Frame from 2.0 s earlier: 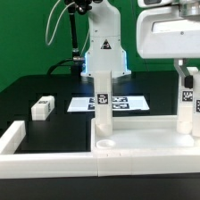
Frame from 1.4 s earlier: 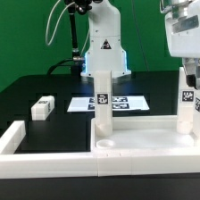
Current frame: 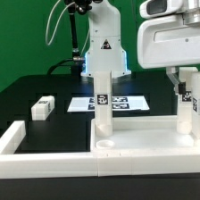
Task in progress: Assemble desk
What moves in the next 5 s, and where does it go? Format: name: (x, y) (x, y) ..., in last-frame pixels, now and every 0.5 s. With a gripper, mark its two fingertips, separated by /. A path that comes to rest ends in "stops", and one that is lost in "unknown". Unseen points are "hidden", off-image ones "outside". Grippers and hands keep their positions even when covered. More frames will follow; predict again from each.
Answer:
gripper: (186, 94)/outside (187, 97)/outside (195, 97)/outside (195, 97)/outside (189, 96)/outside (187, 96)/outside (185, 97)/outside (187, 98)/outside (184, 98)/outside (193, 97)/outside (193, 97)/outside

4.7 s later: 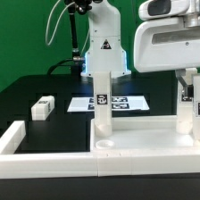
gripper: (193, 97)/outside (194, 96)/outside (198, 96)/outside (192, 92)/outside (188, 95)/outside (193, 96)/outside (198, 94)/outside outside (188, 95)/outside (183, 98)/outside (193, 97)/outside

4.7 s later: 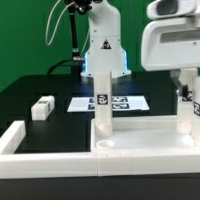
gripper: (189, 97)/outside (198, 96)/outside (198, 97)/outside outside (187, 101)/outside (183, 103)/outside (190, 100)/outside (198, 99)/outside (194, 98)/outside (193, 97)/outside (187, 98)/outside

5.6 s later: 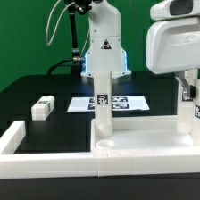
white desk top: (148, 137) (148, 137) (148, 137) (148, 137) (147, 136) (146, 136) (144, 135) stops
gripper: (193, 97)/outside (198, 97)/outside outside outside outside outside outside outside (180, 59)/(192, 58) (149, 46)/(175, 39) (129, 48)/(164, 40)

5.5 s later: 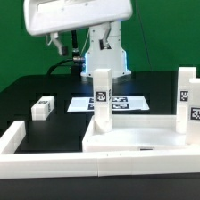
white desk leg: (43, 107) (43, 107) (43, 107) (43, 107) (43, 107) (43, 107) (43, 107) (42, 103) (41, 93) (40, 79) (33, 81)
gripper: (71, 54)/(103, 49) (66, 60)/(98, 55) (23, 80)/(51, 76) (23, 92)/(50, 87) (20, 108)/(46, 104) (24, 110)/(49, 108) (28, 112)/(50, 111) (33, 112)/(44, 111) (33, 111)/(44, 111) (30, 81)/(42, 80) (21, 79)/(35, 78)

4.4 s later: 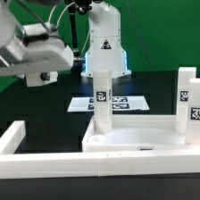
white desk leg: (198, 112) (198, 112) (198, 112) (198, 112) (198, 112) (198, 112) (198, 112) (198, 112) (195, 108) stops
white desk leg: (41, 77) (35, 84) (27, 70) (48, 70) (58, 73) (74, 87) (90, 102) (96, 109) (99, 111) stops
white desk leg: (102, 100) (102, 100) (102, 100) (102, 100) (102, 100) (102, 100) (102, 100) (102, 100) (95, 102) (93, 103) (93, 103)
white desk leg: (185, 100) (185, 100) (185, 100) (185, 100) (185, 100) (185, 100) (185, 100) (185, 100) (175, 98) (173, 97) (173, 97)
gripper: (31, 82)/(43, 81) (24, 84)/(37, 83) (14, 62)/(29, 60) (29, 57)/(45, 56) (42, 52)/(59, 52) (74, 68)/(92, 68) (80, 79)/(98, 80) (87, 89)/(105, 89) (91, 92)/(109, 93) (83, 92)/(118, 93) (80, 92)/(121, 94)

